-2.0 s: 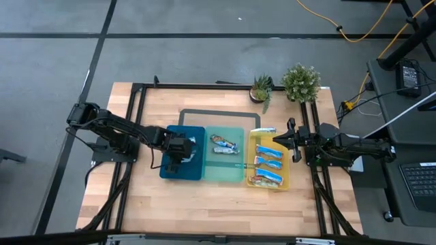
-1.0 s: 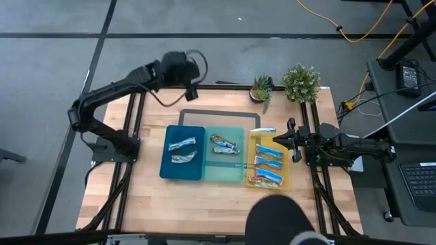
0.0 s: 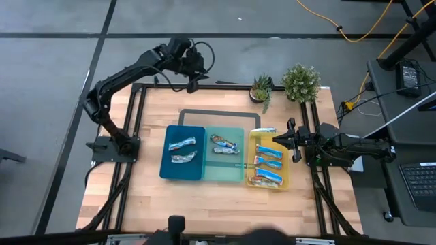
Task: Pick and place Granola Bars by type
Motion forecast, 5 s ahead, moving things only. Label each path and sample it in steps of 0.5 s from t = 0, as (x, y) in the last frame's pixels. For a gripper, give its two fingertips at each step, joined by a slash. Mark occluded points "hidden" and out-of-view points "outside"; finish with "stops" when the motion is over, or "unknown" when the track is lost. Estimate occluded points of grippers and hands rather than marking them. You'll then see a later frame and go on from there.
silver-wrapped granola bar: (264, 130) (264, 130) (264, 130) (264, 130) (264, 130) (264, 130) (264, 130) (264, 130) (264, 129) (264, 126) (263, 118)
robot's left gripper: (208, 73)/(209, 77) (199, 84)/(199, 84) (183, 101)/(183, 102) (187, 117)/(187, 117) (188, 124)/(188, 124) stops
robot's right gripper: (273, 140)/(273, 139) (273, 137)/(273, 136) (274, 135)/(274, 134) (274, 128)/(276, 121) (271, 121)/(274, 112) (268, 125)/(270, 117) (263, 131)/(264, 123) (260, 133)/(262, 126) (260, 133)/(260, 131) (262, 133)/(262, 133) (260, 120)/(260, 120)

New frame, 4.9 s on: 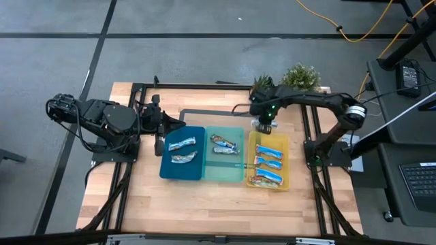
silver-wrapped granola bar: (264, 123) (259, 103) (253, 97) (248, 98) (243, 101) (239, 104) (238, 105) (237, 104) (235, 103) (222, 102) (204, 112)
robot's left gripper: (186, 124)/(186, 125) (190, 123)/(190, 124) (199, 112)/(202, 121) (218, 97)/(221, 113) (233, 95)/(235, 112) (234, 99)/(235, 116) (237, 102)/(237, 116) (237, 107)/(237, 114) (237, 108)/(237, 113) (228, 104)/(228, 109) (196, 119)/(196, 123)
robot's right gripper: (261, 125)/(261, 124) (259, 102)/(259, 102) (253, 95)/(253, 95) (252, 94)/(252, 94) (245, 101)/(245, 101) (242, 103)/(242, 103) (241, 103)/(240, 103) (239, 106)/(239, 105) (238, 103)/(237, 101) (251, 108)/(245, 98) (270, 106)/(269, 100)

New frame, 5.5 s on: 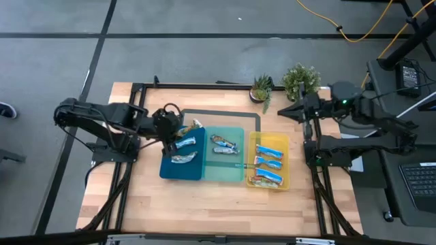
silver-wrapped granola bar: (189, 129) (180, 141) (179, 148) (180, 151) stops
robot's left gripper: (181, 135)/(182, 138) (175, 147)/(176, 149) (173, 151)/(174, 153) (174, 151)/(177, 158) (182, 113)/(183, 120) (174, 119)/(174, 119) (172, 132)/(172, 132) (175, 138)/(175, 138) stops
robot's right gripper: (278, 113)/(278, 113) (269, 127)/(269, 127) (269, 132)/(269, 132) (268, 132)/(268, 131) (268, 129)/(268, 129) (269, 125)/(269, 125) (268, 126)/(268, 126) (268, 127)/(268, 127) (267, 128)/(267, 128) (267, 128)/(267, 128) (272, 131)/(272, 130)

